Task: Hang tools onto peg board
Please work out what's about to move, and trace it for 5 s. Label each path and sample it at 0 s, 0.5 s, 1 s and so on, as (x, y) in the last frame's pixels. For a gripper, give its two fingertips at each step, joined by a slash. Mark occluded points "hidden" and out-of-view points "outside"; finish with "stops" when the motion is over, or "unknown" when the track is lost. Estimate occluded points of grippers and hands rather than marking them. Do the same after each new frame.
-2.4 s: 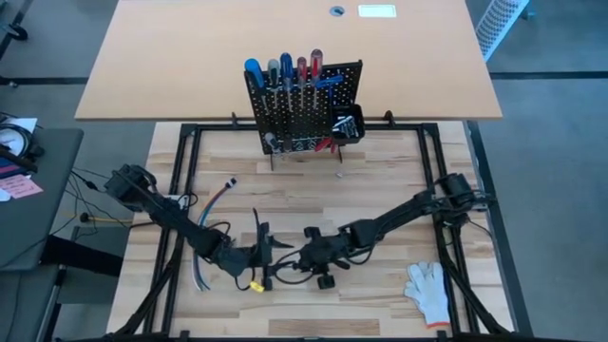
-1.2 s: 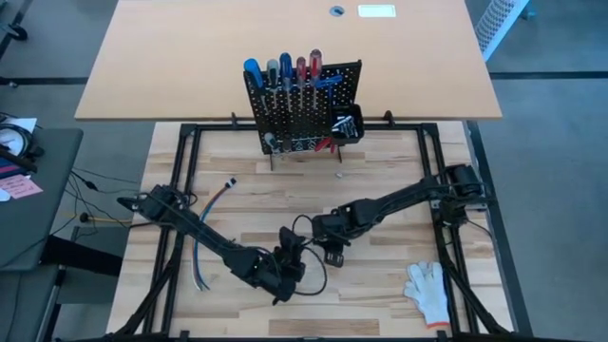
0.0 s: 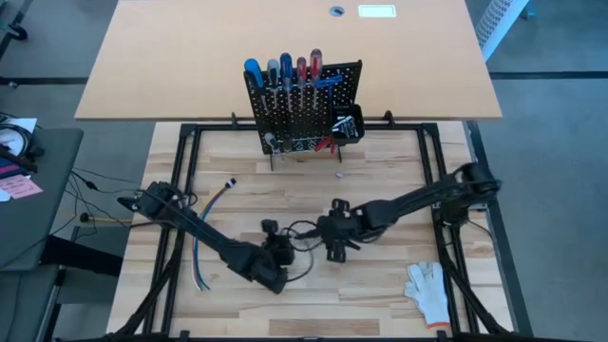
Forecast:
robot's right gripper: (323, 243)/(325, 227) (313, 242)/(315, 225) (304, 242)/(306, 223) (301, 237)/(304, 219) (290, 242)/(291, 224) (290, 239)/(290, 230) (306, 235)/(310, 206) (308, 239)/(309, 212) (321, 244)/(321, 218) (296, 248)/(294, 225) (294, 242)/(293, 233)

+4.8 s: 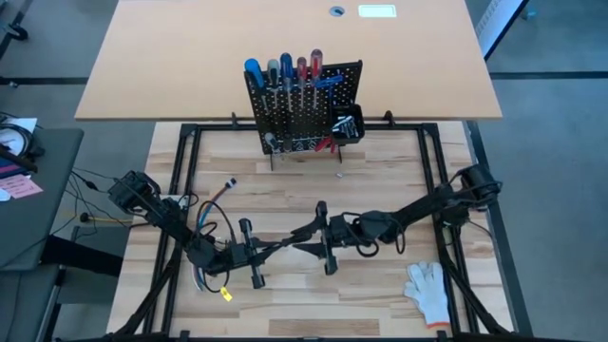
robot's left gripper: (283, 243)/(283, 243) (282, 236)/(283, 241) (280, 229)/(283, 235) stops
robot's right gripper: (293, 246)/(292, 233) (300, 212)/(302, 204) (297, 161)/(300, 154) (295, 145)/(299, 139) (296, 145)/(300, 139) (291, 150)/(294, 143) (289, 141)/(294, 135) (293, 146)/(298, 141) (291, 143)/(296, 139) (293, 145)/(298, 140) (295, 146)/(302, 139)

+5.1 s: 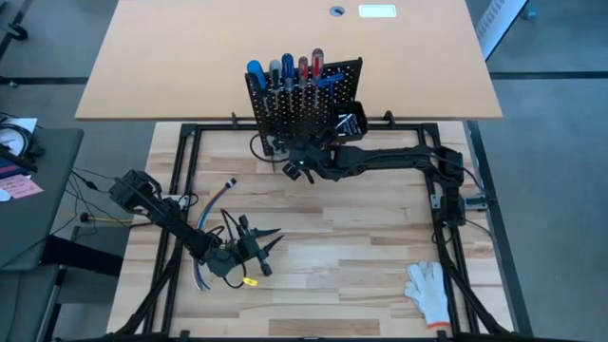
small metal nut: hidden hidden hidden (339, 175) hidden (339, 175) (339, 175) (339, 175) hidden (333, 198) (342, 152)
robot's right gripper: (294, 147)/(302, 139) (291, 148)/(302, 136) (290, 155)/(294, 149) (301, 150)/(301, 150) (295, 156)/(295, 156) (328, 192)/(328, 192) (353, 190)/(359, 183) (336, 181)/(345, 169) (338, 179)/(340, 176) (334, 199)/(335, 196) (347, 133)/(349, 130)

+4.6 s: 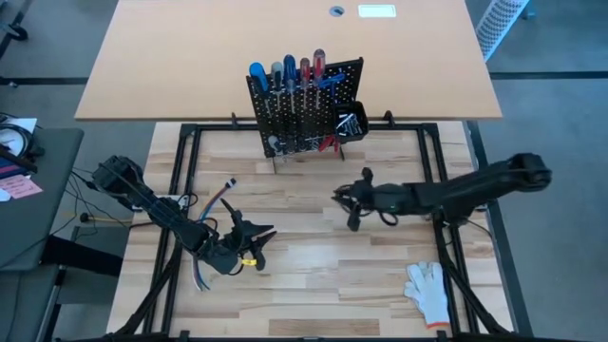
small metal nut: (333, 198) (342, 152) hidden hidden hidden hidden hidden hidden hidden hidden hidden
black-framed safety glasses: hidden hidden hidden (223, 245) (223, 245) (223, 245) hidden (256, 216) (255, 216) (263, 224) (298, 231)
robot's left gripper: (274, 227)/(277, 231) (274, 227)/(277, 231) (274, 227)/(276, 231) (273, 243)/(275, 248) (248, 260)/(248, 266) (244, 245)/(245, 258) (252, 250)/(252, 251) (258, 255)/(258, 255) (241, 228)/(246, 237) (268, 233)/(268, 234) (294, 252)/(294, 252)
robot's right gripper: (332, 196)/(333, 192) (348, 126)/(350, 123) (343, 125)/(350, 116) (338, 179)/(343, 162) (342, 269)/(342, 252) (341, 267)/(341, 250) (342, 269)/(342, 251) (342, 270)/(342, 252) (343, 269)/(343, 252) (342, 268)/(342, 251) (324, 254)/(326, 237)

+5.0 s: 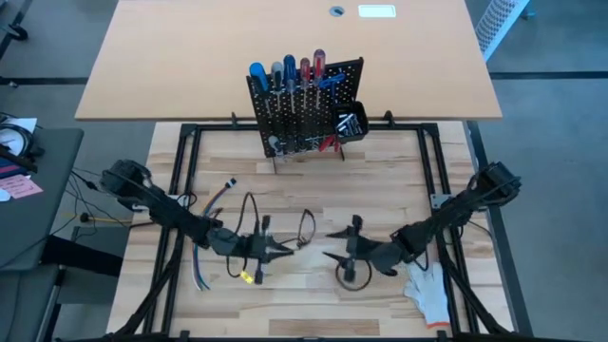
black-framed safety glasses: (298, 231) (311, 243) (329, 188) (348, 132) (352, 110) (348, 110) stops
robot's left gripper: (294, 252)/(294, 252) (306, 263)/(306, 263) (306, 253)/(306, 260) (305, 240)/(307, 252) (305, 241)/(306, 252) (305, 241)/(306, 253) (305, 241)/(306, 253) (290, 243)/(291, 254) (258, 209)/(258, 209) (246, 194)/(246, 194) (237, 187)/(237, 187)
robot's right gripper: (324, 254)/(326, 237) (313, 271)/(310, 257) (317, 254)/(317, 252) (348, 158)/(348, 156) (343, 125)/(345, 123) (343, 126)/(347, 122) (349, 127)/(359, 117) (381, 199)/(383, 186) (390, 221)/(390, 220) (397, 235)/(397, 235) (393, 227)/(393, 227)

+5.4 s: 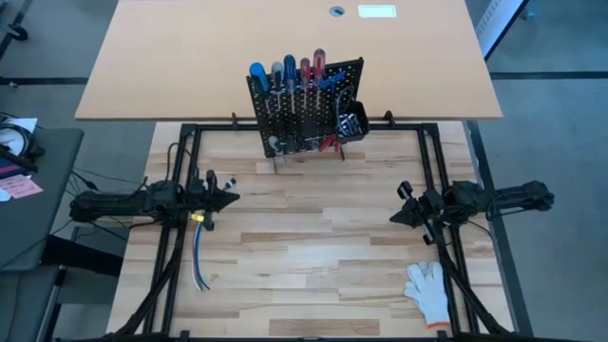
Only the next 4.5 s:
robot's right gripper: (389, 220)/(389, 220) (382, 211)/(382, 211) (378, 199)/(378, 198) stops

